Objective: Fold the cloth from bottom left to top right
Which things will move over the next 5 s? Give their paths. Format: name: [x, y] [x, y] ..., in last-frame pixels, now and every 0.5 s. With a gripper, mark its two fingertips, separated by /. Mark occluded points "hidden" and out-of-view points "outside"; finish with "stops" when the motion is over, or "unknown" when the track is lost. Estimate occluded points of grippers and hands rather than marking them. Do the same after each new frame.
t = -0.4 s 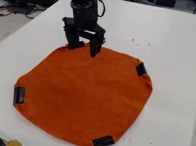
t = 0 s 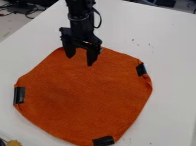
orange cloth: [83, 93] [83, 93] [83, 93] [83, 93] [83, 93] [83, 93] [81, 92] [79, 92] [79, 91] [83, 90] [91, 90]
black robot gripper: [70, 58]/[89, 66] [43, 74]/[65, 79] [17, 89]/[40, 91] [4, 97]/[26, 99] [1, 97]/[20, 100] [2, 97]/[18, 100] [7, 95]/[16, 97] [14, 92]/[17, 93] [21, 78]/[24, 79] [44, 71]/[47, 72] [77, 70]/[81, 71]

